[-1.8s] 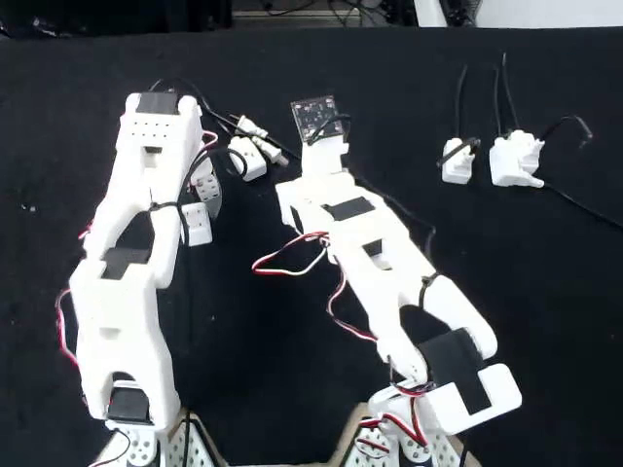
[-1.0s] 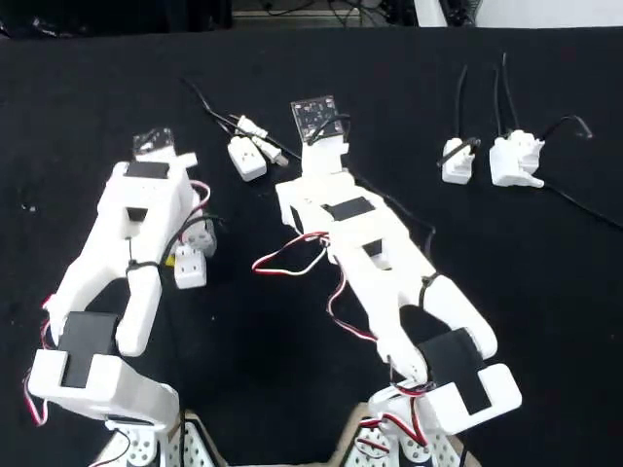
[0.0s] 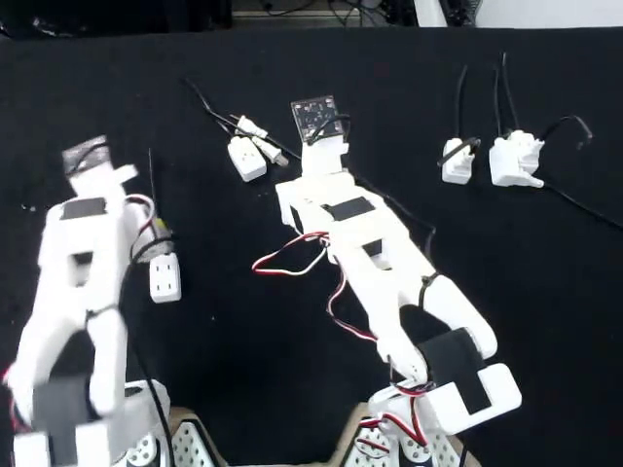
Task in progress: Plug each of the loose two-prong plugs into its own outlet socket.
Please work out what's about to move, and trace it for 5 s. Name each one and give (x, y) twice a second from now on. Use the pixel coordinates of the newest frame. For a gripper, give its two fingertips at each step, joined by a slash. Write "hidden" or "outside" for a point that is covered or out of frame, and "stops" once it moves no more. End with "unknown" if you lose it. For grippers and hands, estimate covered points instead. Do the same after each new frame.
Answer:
white outlet socket with black cord: (165, 277) (180, 272) (195, 266) (201, 258) (201, 255) (211, 263) (227, 277) stops
white two-prong plug with black cord: (251, 126) (251, 126) (251, 126) (251, 126) (251, 126) (251, 126) (251, 126) (251, 126) (251, 126) (257, 127) (272, 127)
left gripper: (160, 223)/(127, 236) (169, 233)/(133, 255) (177, 243)/(140, 275) (186, 247)/(148, 282) (172, 241)/(143, 265) (172, 241)/(148, 259) (193, 248)/(167, 267) (186, 247)/(164, 261) (178, 245)/(159, 255) stops
right gripper: (304, 196)/(323, 186) (304, 196)/(323, 186) (304, 196)/(323, 186) (304, 196)/(323, 186) (304, 196)/(323, 186) (304, 196)/(323, 186) (304, 196)/(323, 186) (319, 189)/(339, 176) (336, 182)/(350, 170) (343, 178)/(350, 171) (346, 178)/(351, 171)

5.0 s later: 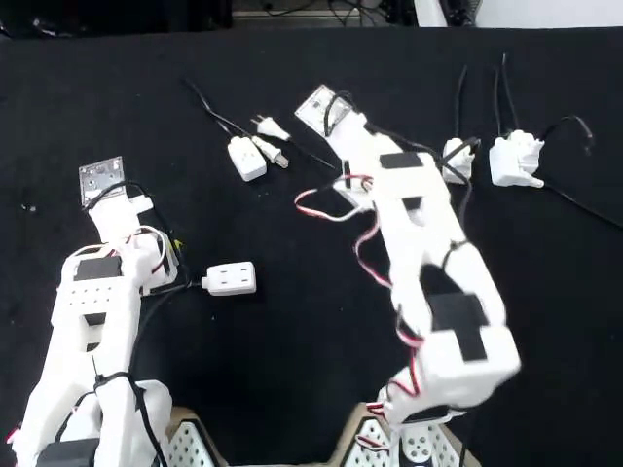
white two-prong plug with black cord: (272, 127) (312, 186) (338, 229) (339, 231) (339, 231) hidden (332, 236) hidden hidden hidden hidden
left gripper: (178, 242)/(158, 251) (177, 241)/(157, 250) (179, 247)/(159, 255) (179, 247)/(159, 255) (179, 247)/(159, 255) (179, 247)/(159, 255) (179, 247)/(159, 255) (179, 247)/(159, 255) (168, 248)/(147, 257) (166, 246)/(144, 255) (179, 242)/(154, 244)
right gripper: (346, 178)/(351, 171) (362, 243)/(369, 236) (371, 276)/(379, 269) (354, 259)/(375, 244) (336, 247)/(357, 233) (334, 244)/(352, 232) (329, 245)/(344, 234) (303, 234)/(317, 224) (255, 259)/(267, 247) (224, 273)/(235, 259) (221, 268)/(232, 255)

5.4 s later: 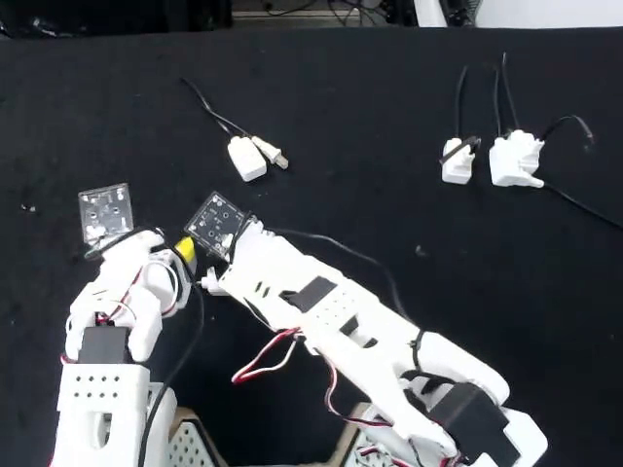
white two-prong plug with black cord: hidden hidden hidden (213, 243) (232, 245) (255, 247) (260, 240) (252, 242) (246, 242) (233, 251) (232, 254)
left gripper: (190, 238)/(162, 235) (196, 246)/(173, 240) (199, 249)/(178, 243) (202, 245)/(177, 240) (191, 242)/(164, 238) (177, 240)/(149, 236) stops
right gripper: (218, 265)/(229, 251) (215, 265)/(225, 251) (214, 265)/(225, 251) (213, 256)/(224, 242) (232, 255)/(243, 242) (255, 257)/(266, 243) (260, 251)/(271, 237) (252, 252)/(264, 239) (246, 252)/(257, 240) (234, 262)/(246, 249) (232, 265)/(244, 252)

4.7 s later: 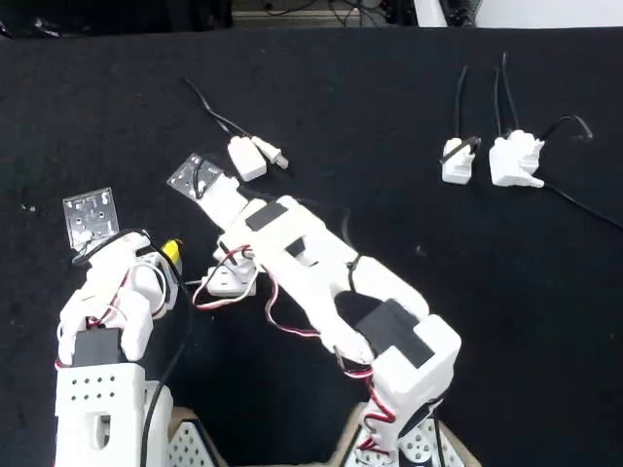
white two-prong plug with black cord: (227, 258) (236, 252) (267, 211) (262, 217) (235, 244) (221, 248) (213, 256) (208, 261) (209, 262) (211, 265) (216, 268)
left gripper: (177, 240)/(149, 236) (177, 240)/(149, 236) (177, 240)/(149, 236) (177, 240)/(149, 236) (178, 245)/(147, 240) (181, 238)/(146, 238) (183, 236)/(145, 241) (183, 237)/(143, 244) (185, 240)/(145, 246) (189, 244)/(151, 249) (193, 245)/(155, 250)
right gripper: (228, 269)/(239, 255) (236, 263)/(247, 250) (267, 222)/(278, 209) (262, 227)/(274, 213) (235, 254)/(246, 240) (221, 258)/(233, 245) (213, 267)/(224, 253) (208, 270)/(219, 257) (209, 271)/(219, 258) (210, 273)/(222, 259) (213, 274)/(226, 259)

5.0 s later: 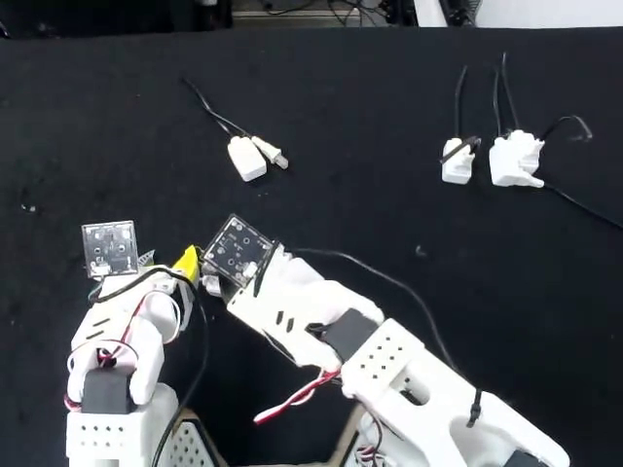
white two-prong plug with black cord: (216, 268) (218, 270) (222, 316) (217, 330) hidden hidden hidden hidden (266, 249) (262, 247) hidden
left gripper: (193, 245)/(155, 250) (196, 249)/(157, 252) (197, 251)/(158, 254) (155, 245)/(118, 259) (130, 242)/(95, 263) (124, 242)/(88, 264) (117, 242)/(82, 265) (137, 240)/(99, 259) (168, 242)/(130, 253) (183, 244)/(145, 251) (184, 244)/(145, 251)
right gripper: (213, 274)/(226, 259) (212, 274)/(229, 254) (222, 270)/(243, 247) (213, 311)/(233, 285) (207, 333)/(225, 309) (209, 336)/(223, 316) (211, 338)/(221, 323) (224, 302)/(235, 288) (250, 268)/(262, 255) (259, 257)/(273, 245) (259, 255)/(274, 243)

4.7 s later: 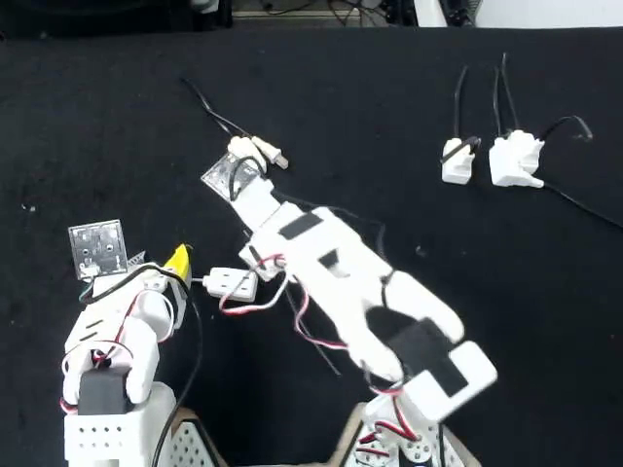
left gripper: (184, 244)/(145, 251) (184, 244)/(145, 251) (184, 244)/(145, 251) (184, 244)/(145, 251) (184, 244)/(145, 251) (185, 244)/(146, 251) (193, 245)/(154, 251) (199, 248)/(161, 250) (200, 248)/(161, 250) (200, 247)/(161, 251) (182, 233)/(142, 241)
right gripper: (257, 256)/(271, 244) (261, 255)/(277, 242) (265, 254)/(283, 239) (268, 253)/(288, 238) (267, 253)/(284, 239) (259, 259)/(271, 246) (239, 271)/(251, 257) (224, 275)/(235, 262) (220, 274)/(231, 260) (218, 271)/(229, 258) (220, 279)/(231, 266)

